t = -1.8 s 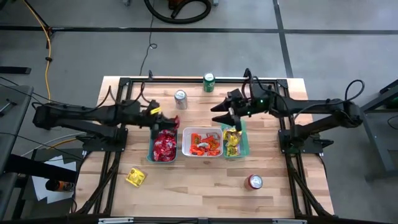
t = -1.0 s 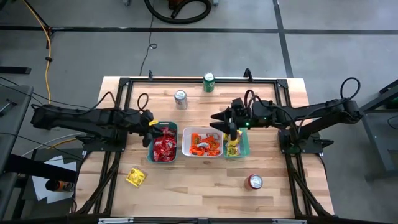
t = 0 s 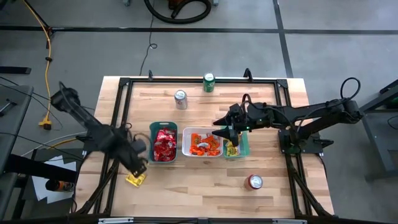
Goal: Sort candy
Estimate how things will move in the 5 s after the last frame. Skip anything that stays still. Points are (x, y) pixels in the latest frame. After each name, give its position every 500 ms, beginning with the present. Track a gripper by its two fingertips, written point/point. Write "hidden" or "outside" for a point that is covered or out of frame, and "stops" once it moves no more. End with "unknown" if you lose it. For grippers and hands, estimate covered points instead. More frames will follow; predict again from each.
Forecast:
yellow candy packet: (136, 177) hidden hidden (136, 177) (136, 177) (136, 177) (146, 176) (183, 132) (199, 115) (202, 114) (203, 114)
robot's left gripper: (135, 160)/(140, 167) (131, 170)/(137, 176) (135, 172)/(140, 175) (140, 172)/(141, 172) (138, 168)/(141, 175) (138, 171)/(140, 180) (143, 181)/(143, 181) (183, 129)/(183, 129) (201, 109)/(201, 109) (203, 111)/(203, 111) (203, 112)/(203, 113)
robot's right gripper: (212, 133)/(213, 125) (212, 131)/(214, 123) (213, 132)/(214, 123) (213, 131)/(214, 123) (213, 131)/(214, 123) (213, 131)/(214, 123) (213, 132)/(215, 124) (211, 131)/(211, 124) (206, 122)/(210, 114) (197, 122)/(202, 114) (200, 118)/(201, 117)

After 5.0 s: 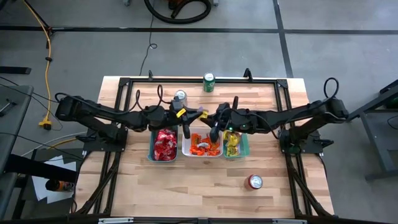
yellow candy packet: (203, 114) (232, 123) (232, 129) (232, 134) (231, 138) stops
robot's left gripper: (203, 112)/(203, 113) (177, 108)/(180, 115) (179, 120)/(181, 125) (172, 116)/(174, 121) (162, 117)/(162, 117) (160, 121)/(160, 121) stops
robot's right gripper: (200, 118)/(201, 117) (232, 126)/(232, 126) (237, 143)/(238, 143) (234, 148)/(239, 141) (227, 128)/(228, 125) (231, 114)/(232, 114) (248, 124)/(248, 124) (256, 124)/(256, 124) (253, 127)/(253, 127) (249, 128)/(249, 128) (249, 128)/(249, 128)

